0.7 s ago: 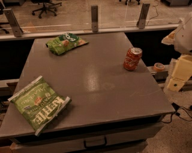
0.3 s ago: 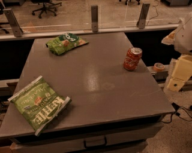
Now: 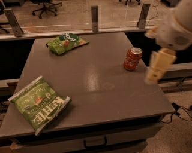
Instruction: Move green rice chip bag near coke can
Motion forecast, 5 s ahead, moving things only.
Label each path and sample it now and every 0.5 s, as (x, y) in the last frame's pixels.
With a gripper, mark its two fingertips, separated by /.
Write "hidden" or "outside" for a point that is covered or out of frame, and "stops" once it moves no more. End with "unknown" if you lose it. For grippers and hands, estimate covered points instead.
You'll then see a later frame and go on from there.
green rice chip bag: (65, 44) (65, 44) (65, 44) (65, 44) (65, 44) (65, 44) (65, 44) (65, 44) (61, 43) (57, 43) (56, 43)
robot gripper with yellow fingers: (149, 82)/(147, 76) (116, 67)/(115, 62) (106, 62)/(105, 57) (102, 59)/(101, 55) (87, 53)/(87, 49) (74, 49)/(74, 45) (66, 50)/(67, 44) (60, 50)/(62, 43) (61, 48)/(63, 43) (64, 46)/(65, 43) (65, 45)/(66, 43)

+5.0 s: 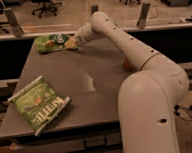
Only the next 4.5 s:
green rice chip bag: (56, 43) (65, 43) (77, 43) (91, 41) (105, 39) (111, 42) (113, 46) (113, 49) stops
robot gripper with yellow fingers: (65, 45)/(66, 43) (75, 43)/(75, 41) (87, 40)/(88, 38) (101, 37)/(101, 34) (115, 33)/(115, 31) (122, 37)/(121, 34) (124, 40)/(123, 37) (124, 44)/(123, 40) (121, 48)/(121, 43) (128, 42)/(126, 38)

